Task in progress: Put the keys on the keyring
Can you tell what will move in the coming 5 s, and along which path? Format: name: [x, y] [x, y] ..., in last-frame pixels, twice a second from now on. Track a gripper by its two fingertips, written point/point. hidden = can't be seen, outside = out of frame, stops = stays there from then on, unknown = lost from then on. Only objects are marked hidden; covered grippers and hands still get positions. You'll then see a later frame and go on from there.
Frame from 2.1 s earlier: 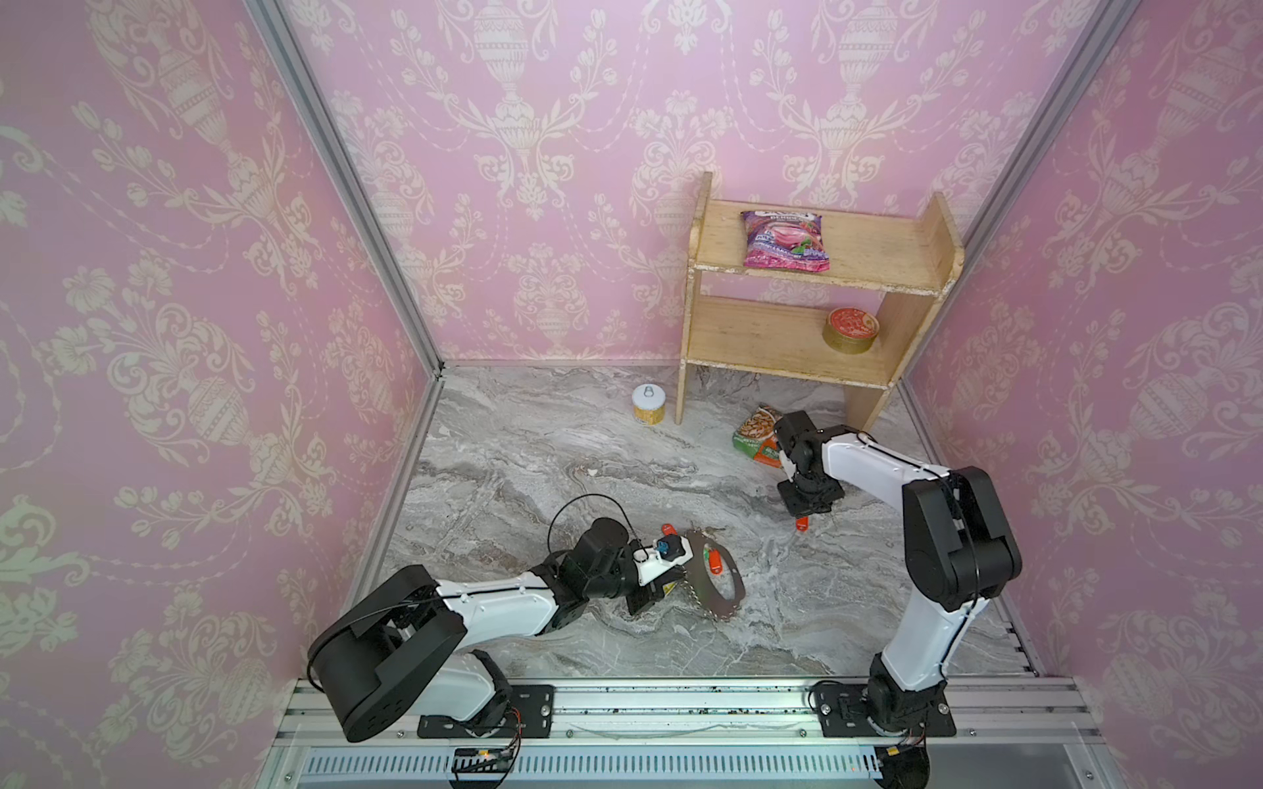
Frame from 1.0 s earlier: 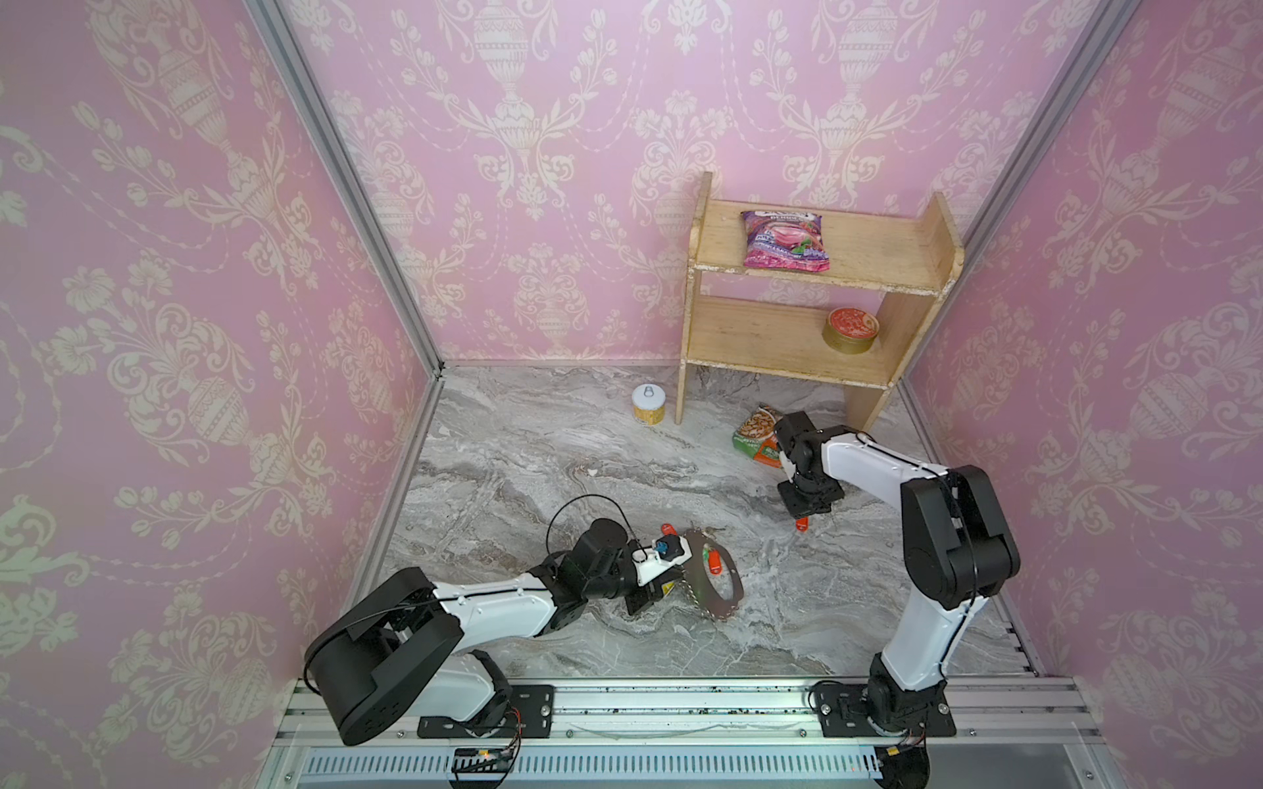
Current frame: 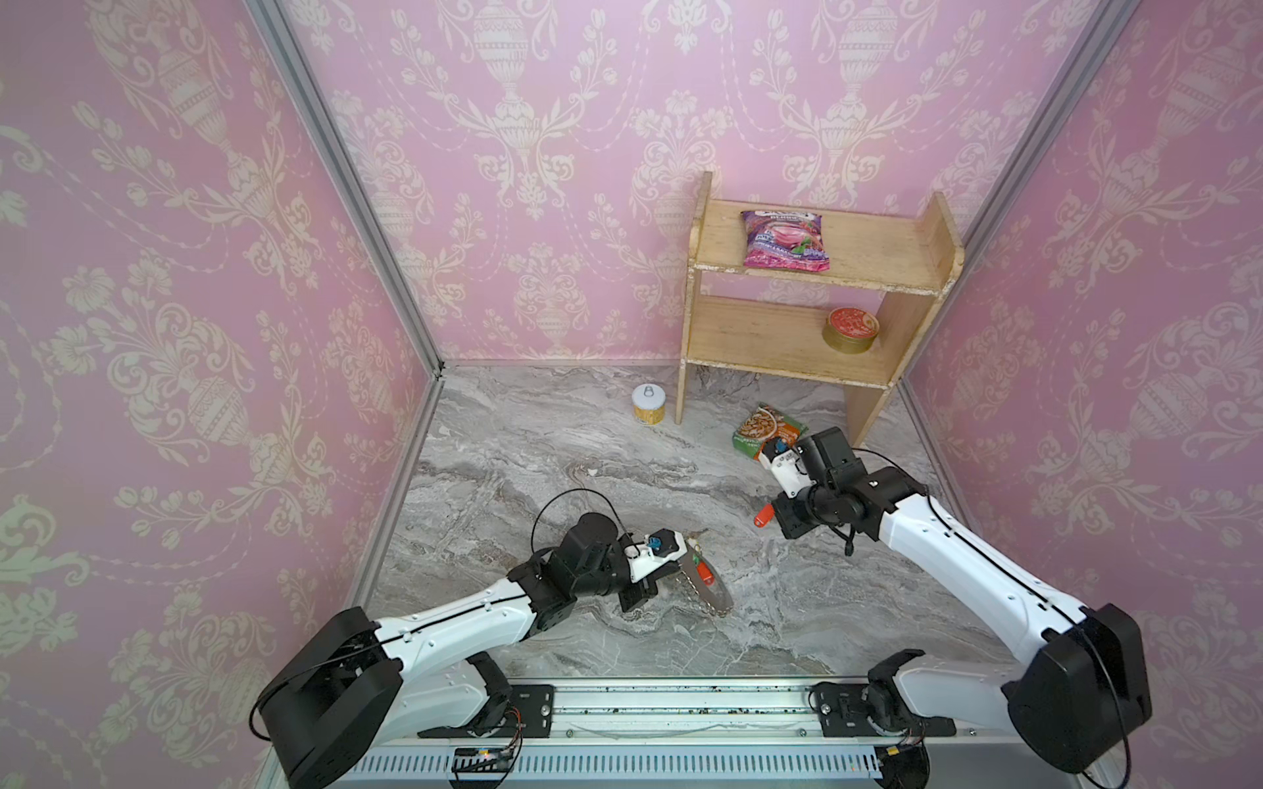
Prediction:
large metal keyring plate: [703, 578] [677, 602] stops
red-headed key: [766, 515] [728, 564] [722, 584] [738, 602] stops
robot's left gripper: [677, 569]/[677, 569] [656, 585]/[656, 585] stops
robot's right gripper: [778, 511]/[778, 510] [740, 557]/[740, 556] [739, 594]/[742, 593] [746, 595]/[768, 591] [740, 591]/[763, 584] [731, 594]/[756, 585] [729, 605]/[756, 598] [738, 602]/[760, 596] [741, 600]/[755, 594] stops

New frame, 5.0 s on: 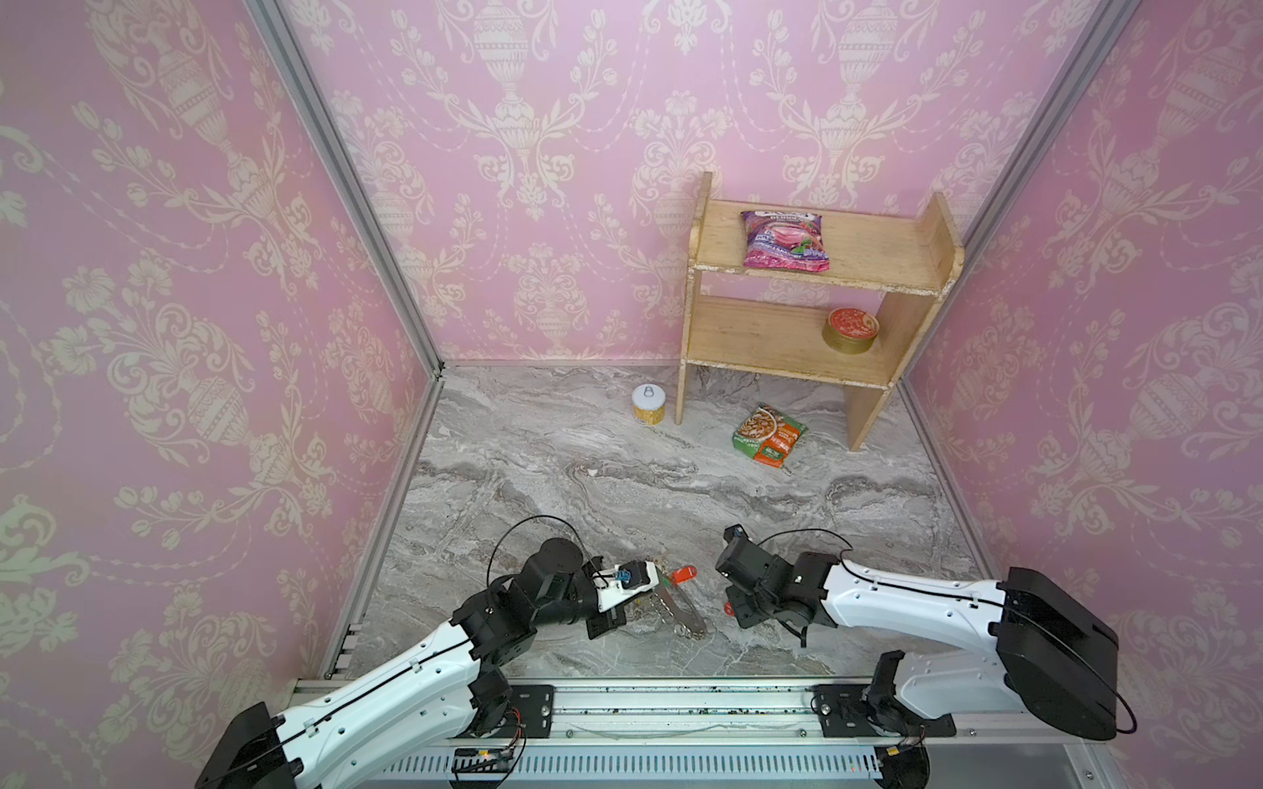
large metal keyring plate: [675, 602] [675, 602] [675, 602] [680, 590] [697, 582] [718, 578] stops
red-headed key: [730, 608] [730, 608] [730, 606] [722, 558] [719, 553] [722, 558] stops
red key tag: [683, 574] [683, 574] [683, 574] [683, 574] [695, 573] [703, 576] stops
robot's left gripper: [649, 591]/[650, 591] [649, 591]/[650, 591] [650, 591]/[650, 591] [657, 580]/[658, 580] [682, 570]/[682, 570] [700, 560]/[700, 561] stops
robot's right gripper: [740, 598]/[748, 595] [742, 597]/[745, 596] [745, 595]/[746, 595] [727, 546]/[728, 546] [730, 542]/[730, 542] [727, 557]/[727, 556] stops

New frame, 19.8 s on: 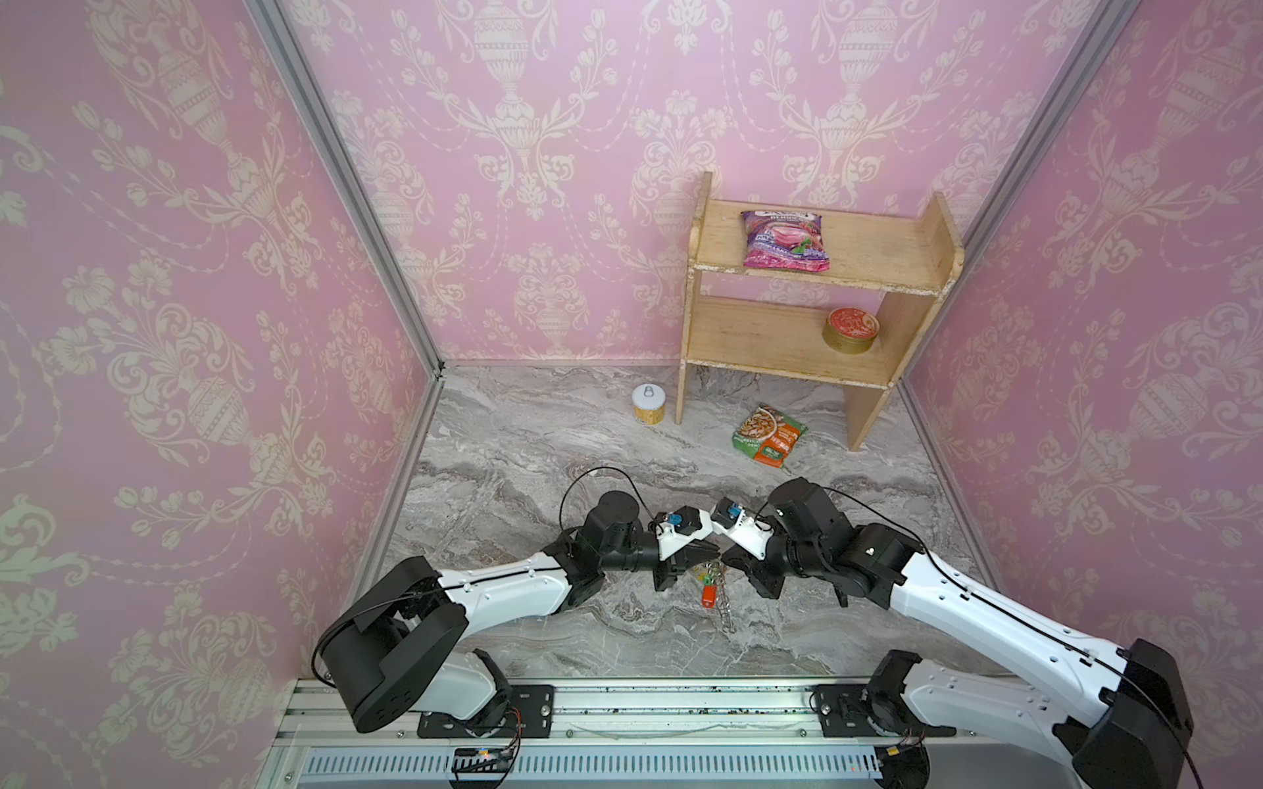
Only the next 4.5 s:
large metal keyring plate: [712, 584] [712, 582] [712, 582] [708, 580] [707, 575] [708, 572] [711, 569] [716, 563] stops
red-headed key: [708, 592] [708, 590] [710, 588] [709, 580] [708, 572] [707, 570] [705, 564] [701, 559] [706, 553] [710, 551]
red key tag: [708, 594] [708, 592] [710, 590] [709, 582] [708, 574] [707, 572] [705, 566] [701, 560] stops
robot's right gripper: [723, 560]/[723, 560] [725, 559]/[725, 558] [725, 558]/[725, 558] [723, 558]/[725, 554] [725, 555]/[731, 544] [726, 556]/[728, 550] [725, 551]/[725, 551] [719, 548]/[719, 548] [726, 548]/[733, 536] [732, 543]/[736, 534]

